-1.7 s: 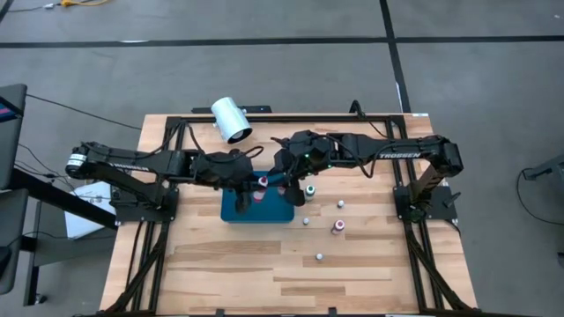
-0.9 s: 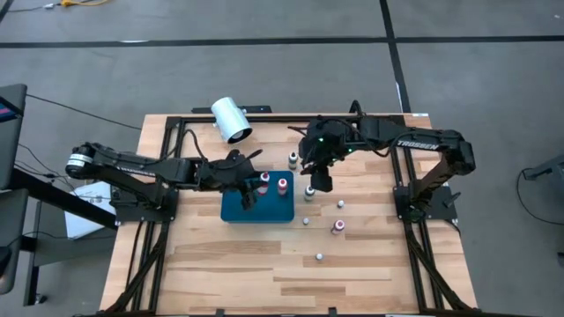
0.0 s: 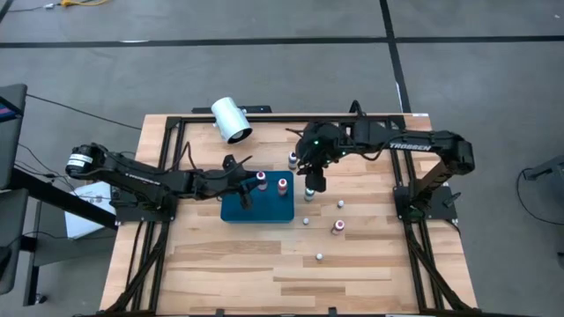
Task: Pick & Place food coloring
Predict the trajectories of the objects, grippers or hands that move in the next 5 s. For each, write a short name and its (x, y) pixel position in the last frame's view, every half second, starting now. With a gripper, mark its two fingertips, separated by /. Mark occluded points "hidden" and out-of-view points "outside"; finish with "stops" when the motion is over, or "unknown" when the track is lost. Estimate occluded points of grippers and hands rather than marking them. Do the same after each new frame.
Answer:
red food coloring bottle: (262, 180) (251, 180) (241, 180) (234, 179) (233, 180) (234, 183) stops
robot's left gripper: (260, 174)/(262, 179) (252, 174)/(255, 179) (240, 175)/(243, 179) (231, 174)/(235, 178) (231, 175)/(234, 179) (232, 178)/(236, 182) (232, 178)/(237, 184) (232, 178)/(239, 185) (232, 179)/(240, 187) (228, 172)/(236, 181) (222, 165)/(227, 174)
robot's right gripper: (298, 174)/(298, 167) (298, 175)/(299, 169) (299, 174)/(299, 167) (297, 172)/(298, 166) (296, 172)/(297, 165) (294, 171)/(295, 164) (293, 171)/(294, 164) (294, 171)/(295, 165) (296, 174)/(297, 168) (297, 177)/(298, 171) (315, 175)/(316, 168)

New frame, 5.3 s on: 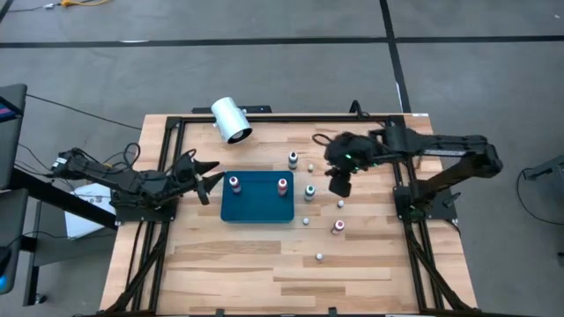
pink food coloring bottle: (337, 227) (337, 227) (337, 227) (337, 227) (337, 227) (337, 227) (337, 227) hidden hidden hidden (330, 217)
robot's right gripper: (326, 173)/(328, 166) (337, 193)/(339, 186) (346, 214)/(348, 206) (358, 231)/(359, 223) (356, 228)/(357, 220) (348, 233)/(349, 218) (340, 233)/(341, 219) (336, 230)/(337, 218) (336, 226)/(336, 219) (336, 221)/(336, 214) (334, 216)/(334, 209)

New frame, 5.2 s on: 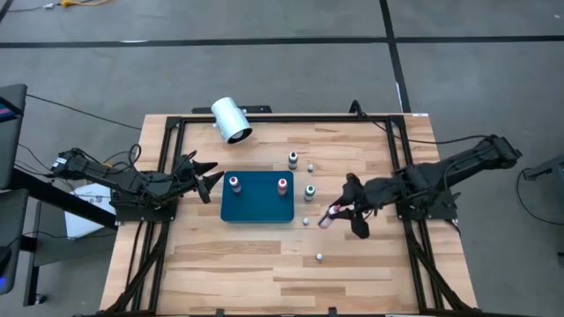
pink food coloring bottle: (330, 217) (314, 210) (299, 203) (287, 198) stops
robot's right gripper: (330, 216)/(330, 209) (325, 222)/(322, 215) (307, 203)/(306, 197) (286, 193)/(286, 186) (284, 195)/(285, 189) (282, 197)/(282, 190) (281, 196)/(282, 189) (281, 198)/(282, 191) (281, 199)/(281, 191) (279, 195)/(280, 188) (292, 169)/(294, 161)

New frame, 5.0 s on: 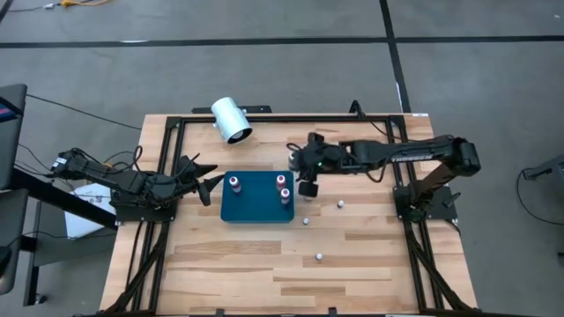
robot's right gripper: (292, 169)/(294, 161) (316, 173)/(317, 166) (316, 189)/(316, 182) (314, 199)/(313, 189) (315, 197)/(315, 183) (310, 194)/(310, 181) (307, 195)/(307, 182) (308, 200)/(308, 189) (311, 200)/(310, 190) stops

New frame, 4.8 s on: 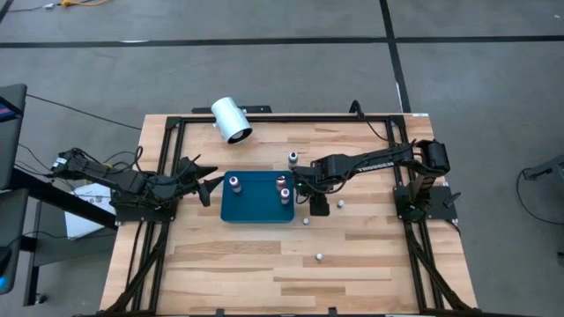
green food coloring bottle: hidden hidden hidden (292, 183) (275, 184) (266, 186) (264, 190) (262, 193) (258, 194) stops
robot's left gripper: (218, 168)/(224, 176) (218, 168)/(224, 176) (220, 171)/(225, 179) (224, 176)/(227, 185) (231, 179)/(231, 190) (242, 185)/(242, 197) (249, 190)/(250, 202) (254, 192)/(255, 204) (255, 188)/(257, 199) (258, 190)/(259, 201) (258, 193)/(259, 200)
robot's right gripper: (314, 200)/(314, 189) (314, 198)/(314, 191) (310, 194)/(309, 186) (294, 186)/(293, 177) (277, 185)/(276, 176) (267, 194)/(267, 185) (264, 194)/(263, 185) (262, 197)/(261, 189) (259, 201)/(258, 193) stops

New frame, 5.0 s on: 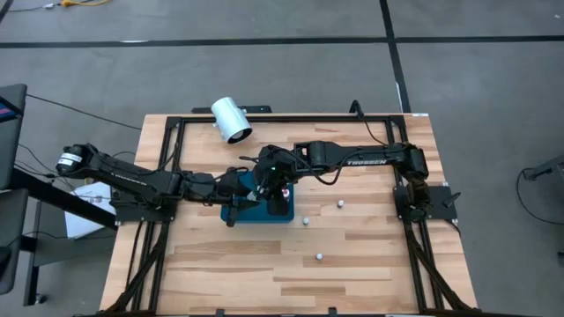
green food coloring bottle: (256, 194) (256, 192) (256, 189) (256, 185) (256, 178) (255, 171) (254, 167) (254, 165) (253, 164) (254, 163) (257, 158)
robot's left gripper: (258, 193)/(259, 200) (258, 192)/(259, 199) (257, 190)/(259, 197) (257, 187)/(259, 194) (257, 181)/(259, 188) (257, 174)/(260, 181) (258, 169)/(261, 176) (258, 167)/(261, 174) (258, 166)/(261, 174) (257, 163)/(261, 173) (244, 161)/(250, 174)
robot's right gripper: (258, 201)/(257, 192) (258, 201)/(257, 190) (259, 197)/(258, 184) (268, 184)/(267, 170) (276, 178)/(275, 165) (260, 169)/(259, 157) (254, 164)/(253, 153) (253, 162)/(252, 152) (252, 160)/(251, 154) (252, 159)/(251, 153) (259, 151)/(259, 144)

